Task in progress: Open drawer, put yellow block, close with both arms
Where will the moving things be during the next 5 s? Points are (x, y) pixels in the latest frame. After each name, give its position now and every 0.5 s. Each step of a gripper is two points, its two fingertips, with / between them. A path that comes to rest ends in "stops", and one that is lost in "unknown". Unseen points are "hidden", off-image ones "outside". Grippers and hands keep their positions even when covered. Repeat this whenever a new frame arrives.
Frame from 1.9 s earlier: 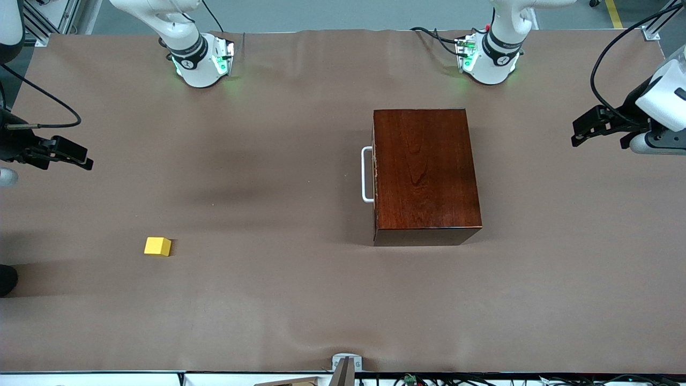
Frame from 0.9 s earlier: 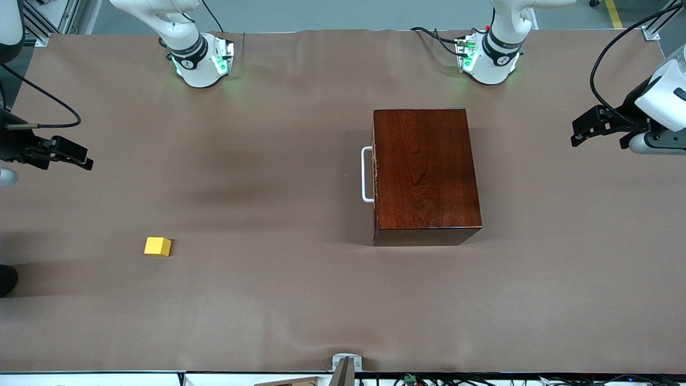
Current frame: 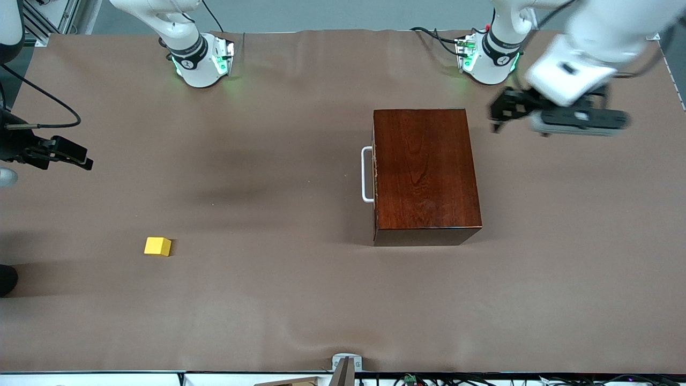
robot's left gripper: (495, 130)/(541, 133) (378, 125)/(418, 123) (318, 126)/(353, 125) (330, 152)/(362, 149) (333, 158)/(364, 155) (332, 169)/(363, 167) (332, 175)/(362, 174) (333, 177)/(362, 175) stops
robot's right gripper: (50, 165)/(90, 166) (49, 165)/(89, 166) (50, 166)/(90, 167) (50, 174)/(90, 175) (60, 193)/(99, 194) (74, 209)/(112, 210) (91, 220)/(129, 219) (97, 221)/(134, 220) (101, 225)/(137, 225) (104, 229)/(138, 232) (110, 237)/(143, 240)

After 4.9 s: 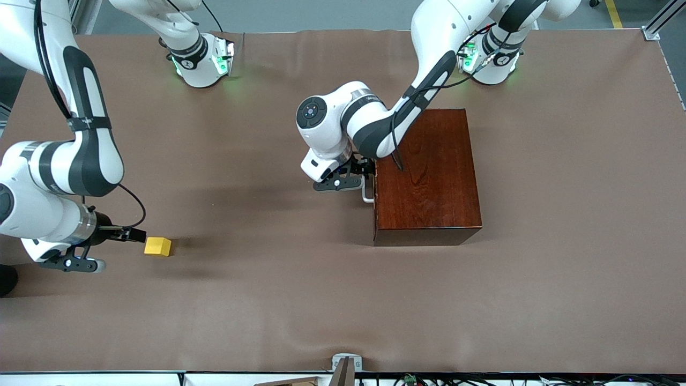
yellow block: (158, 247) (158, 247) (158, 247) (158, 247) (158, 247) (157, 247) (157, 247) (151, 254) (139, 264) (122, 276) (124, 281)
wooden drawer with white handle: (418, 176) (418, 176) (417, 176) (412, 176) (408, 176) (404, 176) (399, 176) (391, 176) (384, 176) (382, 176) (377, 176)
robot's left gripper: (337, 180)/(366, 176) (337, 180)/(366, 176) (334, 180)/(363, 177) (330, 181)/(359, 177) (328, 180)/(357, 177) (321, 179)/(351, 177) (315, 180)/(345, 178) (305, 179)/(335, 178) (300, 178)/(330, 178) (297, 178)/(327, 178) (291, 176)/(322, 177)
robot's right gripper: (110, 236)/(142, 239) (118, 245)/(149, 248) (125, 250)/(155, 249) (134, 248)/(164, 246) (142, 245)/(170, 243) (144, 248)/(167, 246) (147, 248)/(164, 247) (145, 253)/(162, 250) (129, 269)/(147, 261) (100, 278)/(119, 267) (106, 289)/(125, 276)

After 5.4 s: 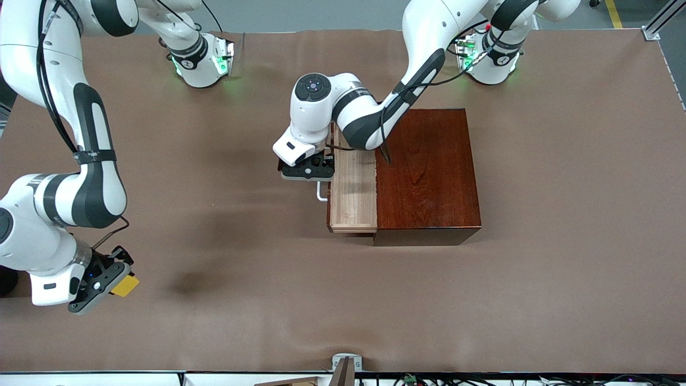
yellow block: (124, 284) (119, 284) (114, 288) (116, 291) (147, 275) (210, 247) (289, 217) (328, 200) (337, 197) (345, 193) (351, 191)
robot's left gripper: (289, 176)/(320, 177) (287, 175)/(318, 176) (278, 165)/(309, 167) (286, 160)/(318, 160) (336, 143)/(374, 139) (449, 145)/(494, 147) (531, 162)/(576, 162) (561, 167)/(605, 162) (574, 169)/(618, 163) (579, 168)/(625, 166) (581, 167)/(628, 167)
robot's right gripper: (113, 290)/(130, 274) (107, 293)/(121, 274) (104, 298)/(117, 278) (103, 302)/(116, 282) (141, 286)/(147, 265) (221, 252)/(223, 232) (290, 221)/(291, 201) (331, 203)/(331, 184) (340, 200)/(339, 182) (349, 197)/(348, 180) (354, 195)/(353, 177)

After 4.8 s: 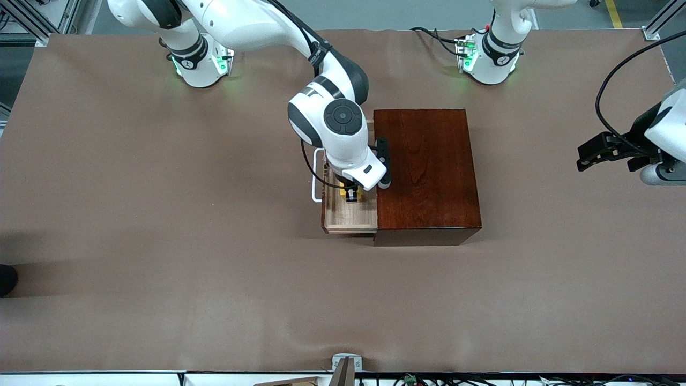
robot's right gripper: (352, 196)/(351, 179) (354, 199)/(353, 171) (354, 201)/(353, 171) (341, 203)/(345, 172) (301, 211)/(316, 180) (235, 225)/(260, 196) (153, 233)/(187, 209) (83, 213)/(121, 195) (41, 184)/(79, 170) (48, 166)/(87, 156) (64, 147)/(102, 140)

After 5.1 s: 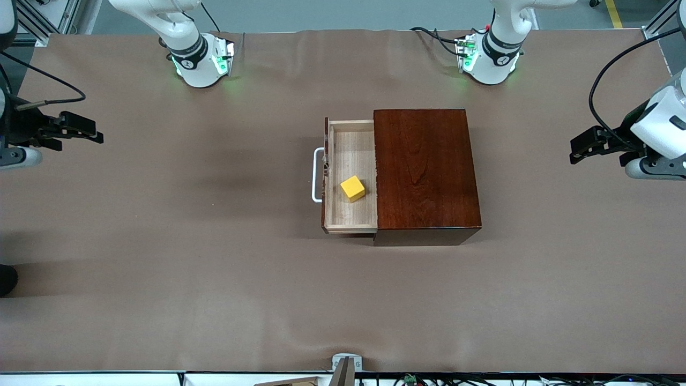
robot's left gripper: (573, 160)/(619, 162) (573, 160)/(620, 162) (573, 160)/(620, 162) (572, 160)/(618, 162) (480, 142)/(524, 143) (380, 115)/(422, 118) (318, 86)/(355, 97) (305, 96)/(327, 118) (302, 133)/(308, 161) (312, 155)/(313, 183) (310, 153)/(310, 181)
robot's right gripper: (63, 146)/(101, 139) (52, 143)/(91, 141) (42, 144)/(83, 147) (37, 148)/(79, 150) (38, 150)/(81, 151) (35, 154)/(78, 156) (40, 152)/(82, 154) (37, 150)/(79, 154) (37, 150)/(78, 154) (36, 150)/(77, 154) (29, 152)/(70, 157)

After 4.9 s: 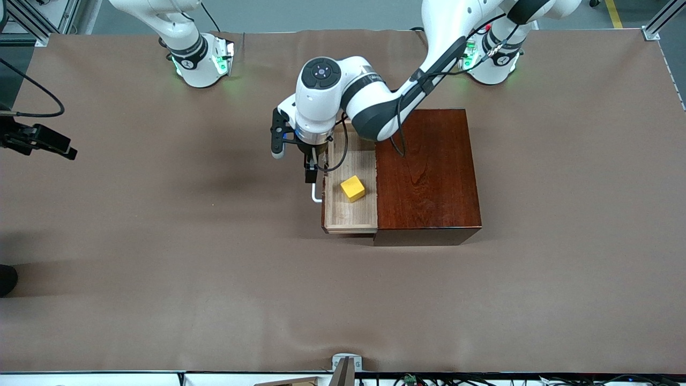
yellow block: (353, 189) (353, 189) (358, 189) (363, 189) (369, 189) hidden hidden hidden hidden hidden hidden
wooden drawer with white handle: (369, 176) (369, 176) (374, 176) (379, 176) (385, 176) (397, 176) (411, 176) (417, 176) stops
robot's left gripper: (308, 151)/(309, 180) (313, 156)/(312, 184) (317, 158)/(316, 185) (322, 160)/(322, 188) (333, 158)/(334, 187) (348, 157)/(349, 186) (361, 157)/(363, 186) (368, 156)/(370, 185) (368, 155)/(370, 184) (343, 162)/(355, 190) (426, 178)/(460, 203)

